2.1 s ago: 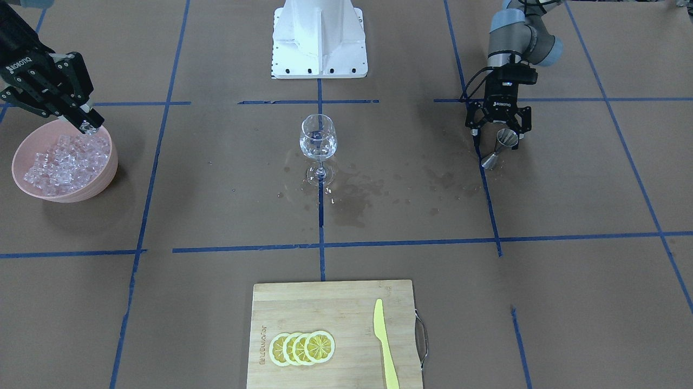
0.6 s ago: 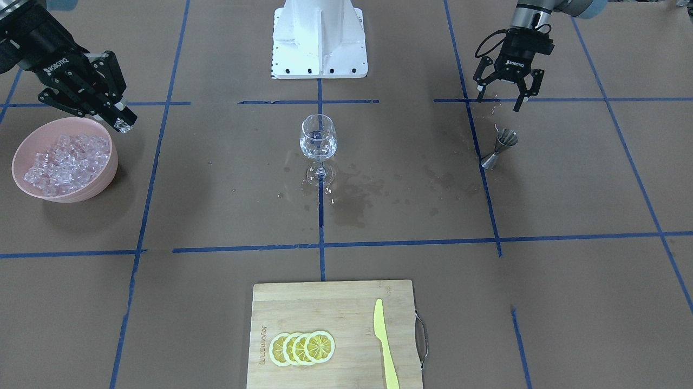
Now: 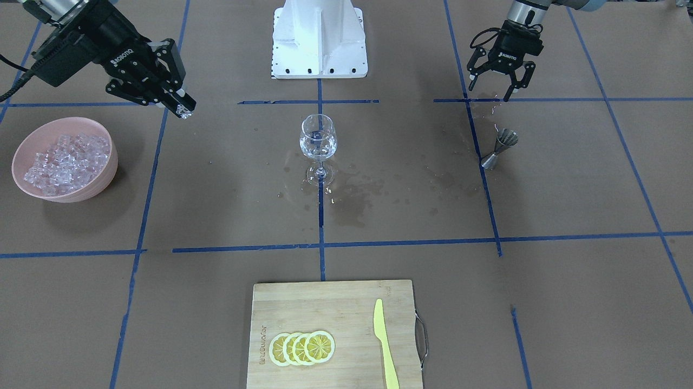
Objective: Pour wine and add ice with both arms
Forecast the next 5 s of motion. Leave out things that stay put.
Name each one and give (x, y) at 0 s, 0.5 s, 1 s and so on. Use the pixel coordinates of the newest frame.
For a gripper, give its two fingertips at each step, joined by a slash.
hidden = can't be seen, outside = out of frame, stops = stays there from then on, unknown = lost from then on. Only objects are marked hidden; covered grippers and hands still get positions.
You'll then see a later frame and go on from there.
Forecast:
clear ice cube: (185, 112) (222, 111) (253, 112) (283, 113) (311, 115) (314, 118) (318, 122) (319, 127) (319, 134) (318, 142) (318, 142)
robot's left gripper: (503, 101)/(471, 91) (491, 76)/(459, 65) (499, 66)/(465, 55) (518, 68)/(482, 57) (539, 71)/(500, 58) (557, 65)/(516, 54) (563, 63)/(522, 50) (577, 61)/(533, 49) (590, 63)/(543, 52) (644, 84)/(586, 73) outside/(672, 109)
robot's right gripper: (194, 110)/(185, 115) (230, 108)/(222, 113) (262, 109)/(253, 113) (294, 110)/(285, 115) (319, 113)/(310, 117) (330, 120)/(321, 124) (327, 121)/(318, 125) (332, 117)/(312, 126) (334, 97)/(292, 116) (292, 98)/(247, 111) (223, 123)/(175, 133)

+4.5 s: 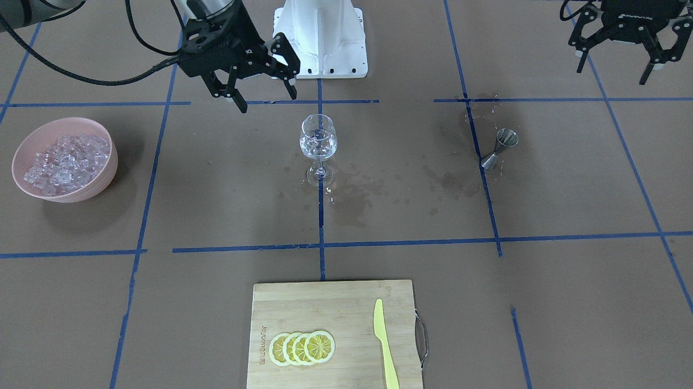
robot's left gripper: (642, 83)/(584, 72) outside/(670, 108) outside outside outside outside outside outside stops
robot's right gripper: (294, 98)/(249, 111) (225, 122)/(177, 132) (130, 155)/(78, 165) (9, 189)/outside outside outside outside outside outside stops

